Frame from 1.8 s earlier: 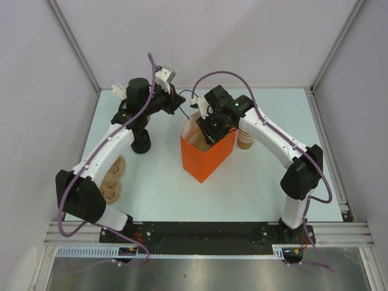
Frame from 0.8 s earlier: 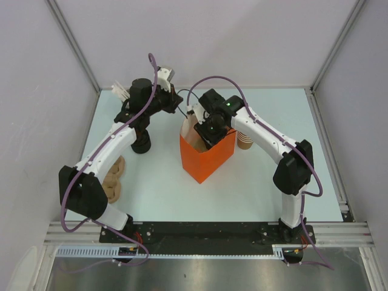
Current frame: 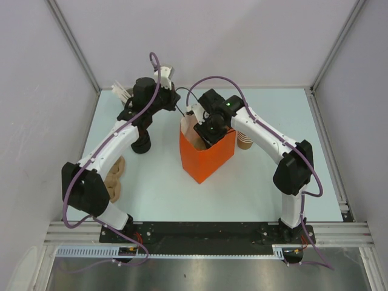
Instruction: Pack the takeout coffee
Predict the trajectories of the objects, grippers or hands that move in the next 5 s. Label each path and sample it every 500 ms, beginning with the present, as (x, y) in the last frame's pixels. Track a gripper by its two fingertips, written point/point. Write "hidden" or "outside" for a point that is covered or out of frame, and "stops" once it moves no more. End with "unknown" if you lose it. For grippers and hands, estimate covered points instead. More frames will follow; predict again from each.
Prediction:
orange paper bag: (206, 147) (206, 147) (206, 147) (206, 147) (205, 149) (204, 150) (201, 146) (200, 142) (199, 140) (199, 140) (200, 137)
robot's right gripper: (208, 149)/(213, 144) (209, 151)/(213, 147) (209, 154)/(214, 149) (208, 156)/(215, 149) (205, 157)/(216, 145) (201, 149)/(214, 135) (198, 136)/(210, 119) (204, 118)/(218, 97) (225, 129)/(234, 106) (221, 134)/(223, 125) (219, 124)/(219, 124)

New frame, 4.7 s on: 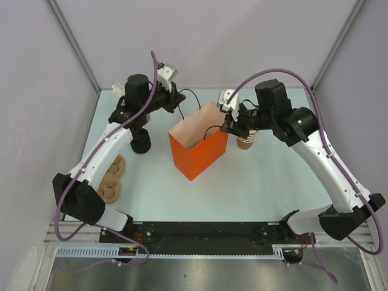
orange paper bag: (199, 140) (201, 135) (194, 140) (193, 132) (203, 131) (206, 146) (205, 145) (202, 135) (200, 125) (200, 120) (201, 113)
brown pulp cup carrier: (201, 150) hidden hidden (196, 142) (201, 137) (203, 141) (202, 142) (200, 136) (198, 130) hidden (201, 116)
robot's left gripper: (185, 96)/(185, 96) (185, 84)/(185, 84) (186, 98)/(186, 98) (188, 89)/(188, 89) (198, 95)/(198, 95) (204, 117)/(204, 117) (202, 121)/(202, 121) (199, 103)/(200, 104) (200, 89)/(200, 90) (198, 83)/(198, 83) (200, 72)/(200, 72)
robot's right gripper: (221, 129)/(221, 129) (219, 112)/(219, 112) (215, 137)/(215, 137) (215, 139)/(215, 139) (221, 169)/(221, 169) (231, 193)/(231, 193) (230, 191)/(230, 191) (225, 164)/(225, 164) (216, 156)/(223, 134) (228, 123)/(244, 101) (248, 110)/(269, 95)

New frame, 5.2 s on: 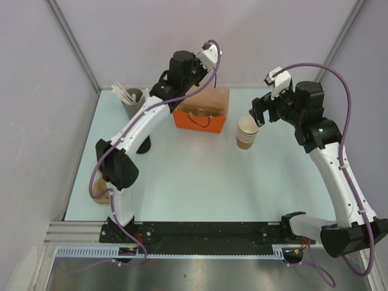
orange paper bag: (202, 109) (202, 104) (202, 99) stops
robot's left gripper: (201, 66)/(201, 66) (195, 61)/(205, 70) (184, 35)/(204, 49) (149, 79)/(170, 96) (151, 115)/(169, 130) (151, 121)/(169, 131) stops
robot's right gripper: (250, 111)/(270, 97) (250, 113)/(270, 101) (249, 114)/(269, 103) (253, 114)/(272, 107) (254, 116)/(273, 110) (256, 114)/(276, 108) (262, 115)/(277, 112) (253, 122)/(262, 119) (255, 122)/(262, 120) stops

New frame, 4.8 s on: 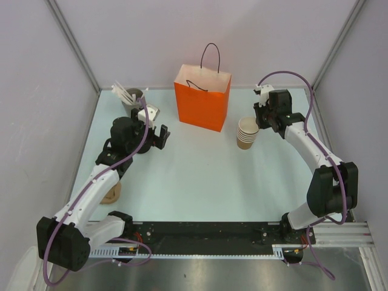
brown paper cup: (248, 129) (248, 129) (248, 129) (247, 129) (247, 129) (249, 126) (250, 123) (249, 121) (237, 124) (221, 138) (208, 157)
robot's right gripper: (257, 122)/(260, 121) (257, 122)/(260, 121) (257, 122)/(259, 121) (257, 122)/(257, 122) (257, 120)/(257, 120) (258, 118)/(259, 118) (262, 116)/(262, 116) (262, 111)/(262, 111) (253, 111)/(253, 111) (221, 132)/(221, 132) (211, 148)/(211, 148)

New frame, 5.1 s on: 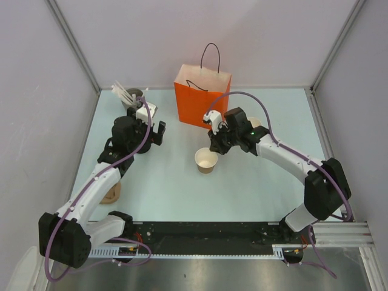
robot's left gripper: (144, 119)/(164, 128) (144, 119)/(164, 128) (144, 119)/(164, 128) (144, 119)/(164, 128) (144, 119)/(164, 128) (144, 119)/(164, 128) (147, 121)/(165, 132) (139, 124)/(158, 133) (139, 130)/(156, 139) (142, 136)/(157, 143) (144, 137)/(155, 142)
robot's right gripper: (210, 149)/(210, 149) (205, 156)/(205, 156) (205, 156)/(205, 156) (205, 156)/(205, 156) (204, 157)/(205, 156) (202, 159)/(208, 150) (207, 150)/(217, 136) (212, 147)/(223, 132) stops

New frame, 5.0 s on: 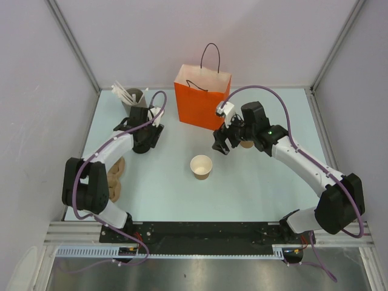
black cup lid: (139, 138) (139, 138) (139, 138) (139, 138) (139, 138) (139, 138) (139, 138) (138, 137) (144, 138) (155, 143) (166, 149)
robot's left gripper: (144, 137)/(155, 142) (144, 138)/(152, 142) (144, 138)/(150, 141) (145, 139)/(147, 140) (144, 138)/(147, 139) (143, 138)/(147, 139) (144, 138)/(146, 139) (144, 136)/(145, 136) (145, 129)/(146, 130) (164, 138)/(164, 139) (182, 150)/(183, 151)
robot's right gripper: (213, 147)/(223, 133) (213, 147)/(223, 133) (213, 148)/(223, 133) (213, 148)/(223, 134) (212, 148)/(223, 134) (213, 148)/(223, 134) (213, 148)/(223, 134) (213, 148)/(223, 134) (213, 148)/(223, 134) (212, 146)/(223, 132) (197, 139)/(206, 131)

